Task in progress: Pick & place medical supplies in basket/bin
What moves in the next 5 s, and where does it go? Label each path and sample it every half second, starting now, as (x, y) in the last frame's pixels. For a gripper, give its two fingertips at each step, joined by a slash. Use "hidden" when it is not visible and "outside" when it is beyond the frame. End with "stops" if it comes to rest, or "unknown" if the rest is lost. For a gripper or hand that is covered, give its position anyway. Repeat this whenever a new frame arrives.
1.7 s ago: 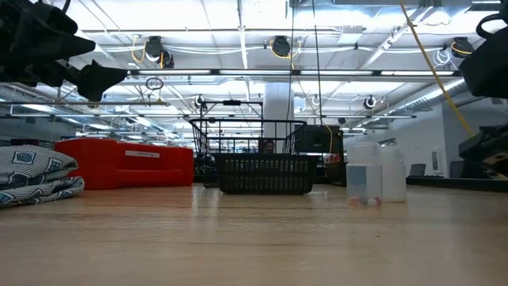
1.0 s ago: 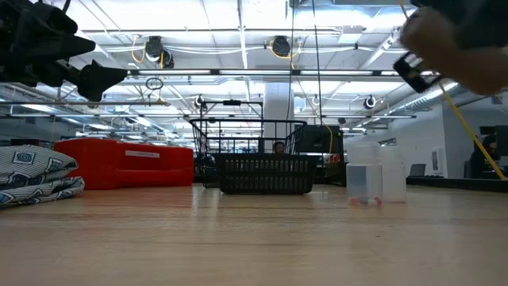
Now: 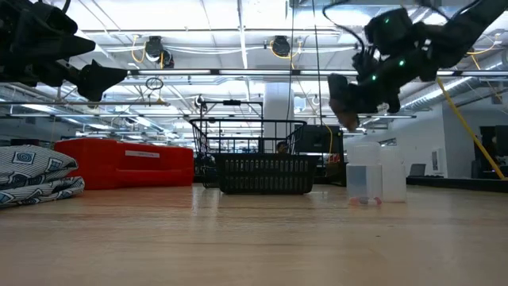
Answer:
brown bandage roll: (345, 114) (339, 140) (339, 150) (339, 153) (339, 154) (340, 157) stops
robot's right gripper: (338, 115)/(345, 117) (342, 144)/(350, 145) (343, 153)/(351, 155) (343, 154)/(353, 156) (342, 154)/(353, 156) (342, 155)/(355, 157) (339, 138)/(352, 138) (332, 99)/(341, 103) (344, 115)/(349, 117) (401, 160)/(395, 161) (413, 189)/(404, 190)

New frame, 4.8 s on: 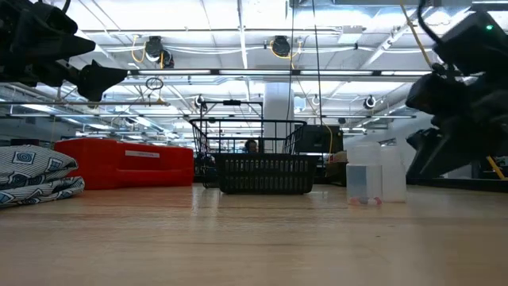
white bottle with yellow label: hidden hidden hidden hidden hidden hidden hidden (359, 128) (359, 136) (356, 166) (353, 184)
robot's left gripper: (129, 74)/(95, 47) (129, 75)/(95, 47) (129, 75)/(95, 47) (129, 75)/(95, 47) (129, 75)/(95, 47) (129, 74)/(95, 47) (129, 74)/(95, 47) (129, 74)/(95, 47) (129, 34)/outside (134, 49)/(121, 19) (135, 58)/(127, 26)
robot's right gripper: (418, 184)/(407, 186) (413, 201)/(402, 200) (398, 204)/(386, 201) (388, 207)/(376, 203) (384, 201)/(372, 197) (381, 205)/(374, 202) (360, 177)/(358, 174) (350, 152)/(347, 152) (353, 160)/(352, 160) (375, 195)/(375, 195) (384, 191)/(378, 193)

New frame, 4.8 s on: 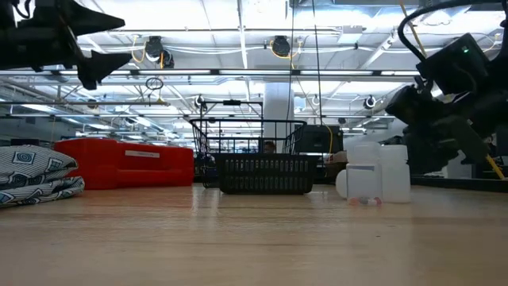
plain white bottle: (395, 174) (395, 174) (392, 174) (395, 174) (391, 172) (375, 153) (361, 131) (357, 136) (355, 138) (355, 131) (356, 125)
robot's left gripper: (135, 56)/(126, 24) (135, 63)/(128, 32) (135, 66)/(131, 36) (132, 71)/(133, 44) (132, 71)/(133, 43) (141, 65)/(141, 30) (215, 57)/(220, 31) (317, 67)/(334, 49) (354, 99)/(375, 89) (349, 112)/(371, 109) (354, 112)/(375, 104)
robot's right gripper: (370, 187)/(369, 187) (424, 201)/(402, 205) (415, 205)/(386, 204) (401, 209)/(369, 208) (388, 209)/(367, 208) (377, 190)/(361, 189) (350, 152)/(343, 152) (350, 159)/(344, 158) (346, 160)/(340, 157) (344, 146)/(338, 145) (346, 147)/(339, 146)

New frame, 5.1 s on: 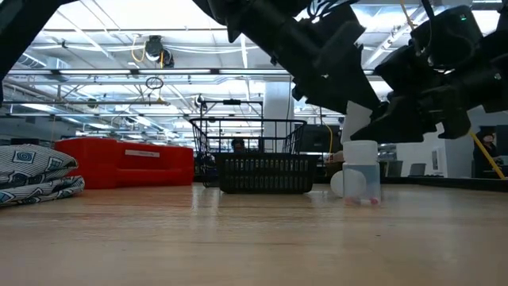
plain white bottle: (357, 124) (357, 125) (309, 107) (260, 89) (245, 126) (249, 157) (250, 166) (249, 170) stops
robot's left gripper: (356, 110)/(375, 104) (359, 110)/(370, 106) (344, 96)/(353, 91) (265, 82)/(272, 77) (249, 120)/(257, 115) (252, 147)/(261, 145) (252, 148)/(265, 145) (251, 122)/(265, 116) (251, 101)/(263, 93) (253, 98)/(266, 89) (254, 97)/(266, 88)
robot's right gripper: (347, 149)/(340, 148) (347, 150)/(340, 148) (347, 148)/(339, 148) (348, 146)/(340, 146) (343, 139)/(337, 139) (343, 140)/(337, 140) (344, 140)/(337, 141) (345, 144)/(339, 145) (361, 176)/(353, 173) (358, 172)/(342, 167) (359, 192)/(340, 183)

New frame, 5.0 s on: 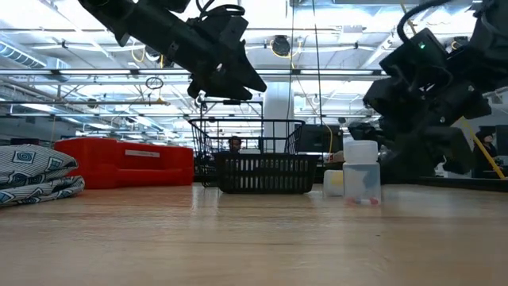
white bottle with yellow label: (345, 184) (345, 184) (340, 154) (334, 115) (332, 102) (332, 102) (332, 100) (320, 75) (306, 45) (305, 46) (304, 49)
robot's left gripper: (254, 97)/(266, 88) (254, 97)/(266, 88) (256, 97)/(268, 86) (277, 59)/(287, 44) (306, 70)/(318, 56) (317, 101)/(335, 93) (321, 101)/(334, 92) (329, 88)/(337, 81) (304, 50)/(307, 37) stops
robot's right gripper: (359, 192)/(340, 183) (357, 203)/(343, 198) (352, 193)/(345, 190) (338, 125)/(333, 126) (336, 117)/(331, 118) (336, 115)/(331, 117) (338, 112)/(332, 114) (341, 112)/(331, 116) (344, 102)/(338, 110) (318, 50)/(317, 66) (310, 44)/(309, 59)

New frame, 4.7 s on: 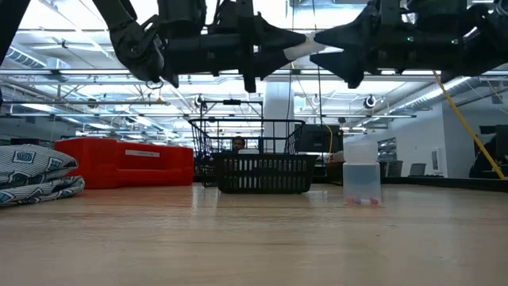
white bottle with yellow label: (305, 47) (304, 50) (306, 53) (279, 99) (276, 165) (276, 168) (276, 168) (282, 170) stops
robot's left gripper: (301, 50)/(304, 38) (301, 52)/(304, 40) (293, 51)/(296, 29) (257, 50)/(264, 33) (256, 62)/(263, 46) (256, 62)/(263, 46) (255, 62)/(263, 47) (255, 62)/(263, 47) (255, 64)/(263, 47) (250, 54)/(256, 35) (187, 19)/(189, 2)
robot's right gripper: (313, 45)/(311, 64) (310, 46)/(309, 55) (311, 50)/(309, 58) (281, 93)/(279, 98) (281, 157)/(280, 155) (283, 158)/(283, 155) (283, 159)/(283, 155) (282, 150)/(282, 147) (293, 110)/(289, 110) (328, 104)/(316, 107) (364, 103)/(350, 107)

